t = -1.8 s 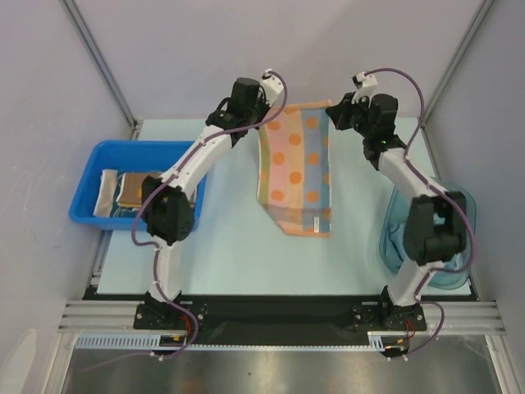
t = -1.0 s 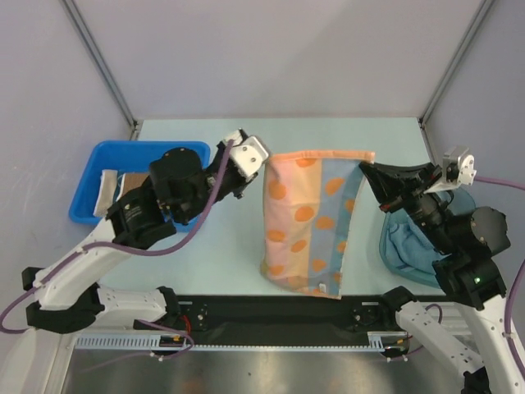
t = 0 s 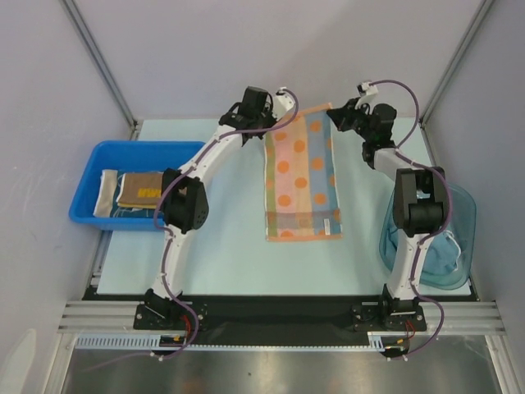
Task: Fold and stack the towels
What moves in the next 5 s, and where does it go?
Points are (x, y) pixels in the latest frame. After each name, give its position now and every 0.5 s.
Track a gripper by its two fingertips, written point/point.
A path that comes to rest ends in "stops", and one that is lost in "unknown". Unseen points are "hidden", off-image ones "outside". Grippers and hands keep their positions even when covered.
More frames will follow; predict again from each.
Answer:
orange polka-dot towel: (301, 176) (302, 190) (303, 204) stops
robot's left gripper: (264, 126)/(264, 126) (270, 168)/(270, 168) (272, 203)/(272, 203) (273, 212)/(273, 212) (272, 215)/(272, 215) (271, 226)/(276, 233) (253, 216)/(265, 218) (258, 224)/(270, 225) stops
robot's right gripper: (328, 112)/(328, 112) (333, 156)/(333, 156) (337, 183)/(337, 183) (338, 196)/(338, 196) (337, 204)/(337, 204) (345, 209)/(352, 211) (344, 202)/(349, 205) (328, 208)/(333, 209) (341, 222)/(346, 223) (322, 197)/(327, 197) (331, 217)/(336, 218)

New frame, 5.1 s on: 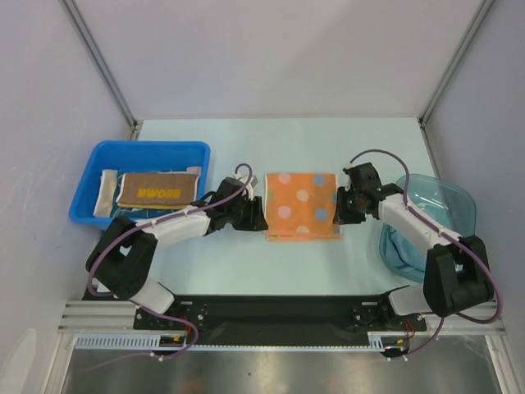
robot's left gripper: (256, 226)/(267, 227) (258, 230)/(267, 230) (259, 229)/(268, 229) (265, 229)/(272, 228) (268, 230)/(268, 230) (269, 225)/(269, 225) (269, 226)/(269, 226) (271, 242)/(271, 242) (271, 242)/(271, 242) (264, 238)/(273, 238) (267, 187)/(274, 187)
robot's right gripper: (334, 221)/(339, 222) (335, 230)/(339, 232) (339, 228)/(345, 230) (340, 231)/(345, 233) (342, 232)/(342, 232) (343, 229)/(343, 229) (343, 223)/(343, 223) (346, 232)/(346, 232) (346, 233)/(346, 233) (344, 233)/(351, 235) (334, 212)/(339, 213)

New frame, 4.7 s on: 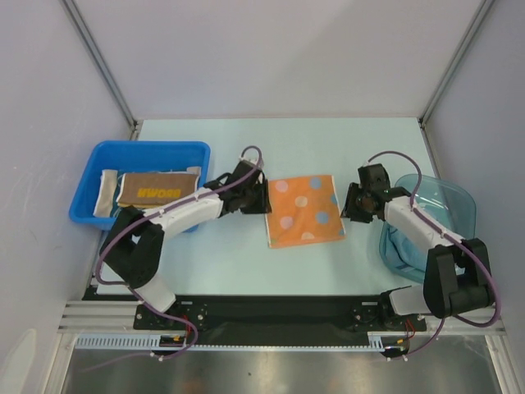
orange polka-dot towel: (304, 211) (304, 211) (304, 211) (304, 211) (304, 211) (303, 210) (301, 209) (296, 198) (295, 199) (297, 208) (297, 212)
robot's left gripper: (261, 211)/(270, 210) (268, 190)/(275, 190) (262, 177)/(270, 178) (263, 175)/(273, 179) (260, 178)/(269, 184) (262, 177)/(268, 182) (265, 179)/(265, 179) (261, 166)/(261, 166) (260, 168)/(260, 168) (264, 196)/(264, 196) (263, 219)/(263, 219)
robot's right gripper: (342, 216)/(351, 218) (332, 221)/(336, 222) (330, 220)/(337, 223) (329, 170)/(339, 170) (332, 179)/(338, 178) (330, 178)/(333, 178) (328, 175)/(328, 175) (329, 164)/(329, 164) (333, 167)/(333, 167) (337, 188)/(337, 188) (335, 208)/(335, 208)

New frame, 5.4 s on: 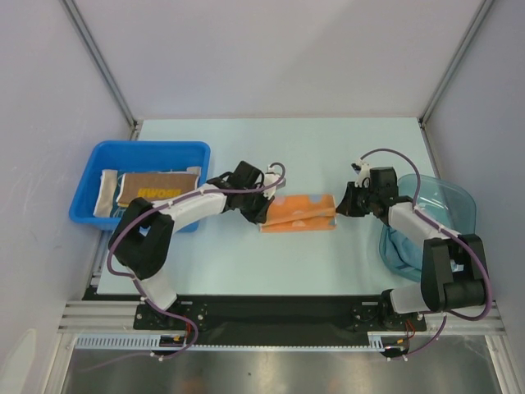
orange polka-dot towel: (298, 213) (298, 213) (298, 213) (298, 213) (298, 213) (298, 213) (298, 213) (269, 205) (233, 194) (199, 187) (169, 183)
robot's left gripper: (265, 221)/(265, 221) (260, 220)/(265, 224) (266, 225)/(271, 228) (255, 218)/(268, 220) (254, 217)/(268, 217) (259, 215)/(270, 214) (266, 216)/(266, 216) (253, 207)/(253, 207) (208, 180)/(208, 180) (156, 176)/(156, 176) (134, 179)/(134, 179)
robot's right gripper: (337, 210)/(338, 210) (334, 209)/(340, 210) (332, 222)/(335, 223) (330, 220)/(335, 221) (317, 212)/(337, 216) (315, 212)/(337, 216) (314, 209)/(337, 212) (315, 208)/(337, 210) stops

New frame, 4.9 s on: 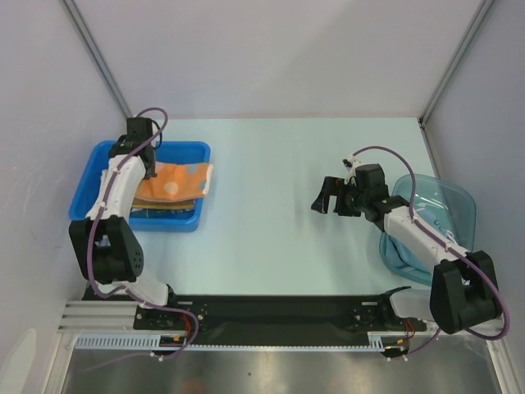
orange polka-dot towel: (172, 181) (160, 190) (159, 190) stops
blue HELLO towel: (424, 245) (424, 245) (424, 245) (425, 242) (427, 229) (329, 91) (281, 207) (285, 213) (292, 213) stops
robot's left gripper: (138, 178)/(138, 178) (113, 183)/(126, 183) (142, 161)/(172, 159) (197, 158)/(223, 160) (220, 154)/(241, 157) (221, 148)/(241, 152) (209, 173)/(232, 175) (210, 187)/(234, 189) (208, 188)/(233, 191) (197, 183)/(224, 184) (168, 189)/(196, 180)
robot's right gripper: (312, 207)/(334, 209) (312, 204)/(334, 205) (353, 169)/(380, 180) (427, 208)/(444, 233) (440, 184)/(440, 184) (371, 92)/(371, 92) (314, 243)/(324, 245) (272, 192)/(285, 190) (320, 204)/(320, 204) (293, 193)/(304, 192) (246, 222)/(256, 220)

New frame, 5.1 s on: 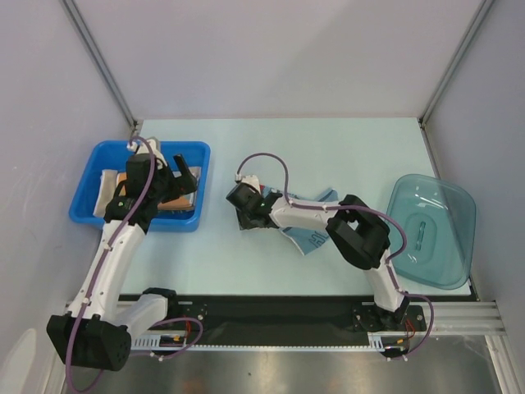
blue HELLO towel: (294, 213) (294, 214) (296, 214) (299, 213) (300, 212) (300, 212) (305, 176) (307, 200) (303, 225) (278, 186) (277, 193)
robot's left gripper: (168, 190)/(195, 180) (175, 190)/(201, 182) (206, 184)/(230, 183) (227, 185)/(248, 185) (237, 183)/(254, 187) (246, 189)/(246, 189) (253, 145)/(253, 145) (261, 181)/(261, 181) (257, 145)/(257, 145) (254, 119)/(254, 119) (248, 146)/(248, 146)
robot's right gripper: (244, 223)/(254, 221) (248, 222)/(248, 222) (272, 193)/(272, 193) (298, 192)/(298, 192) (299, 190)/(299, 190) (299, 189)/(299, 189) (332, 132)/(332, 132) (372, 186)/(372, 186) (355, 142)/(355, 142) (322, 124)/(322, 124) (313, 145)/(313, 145)

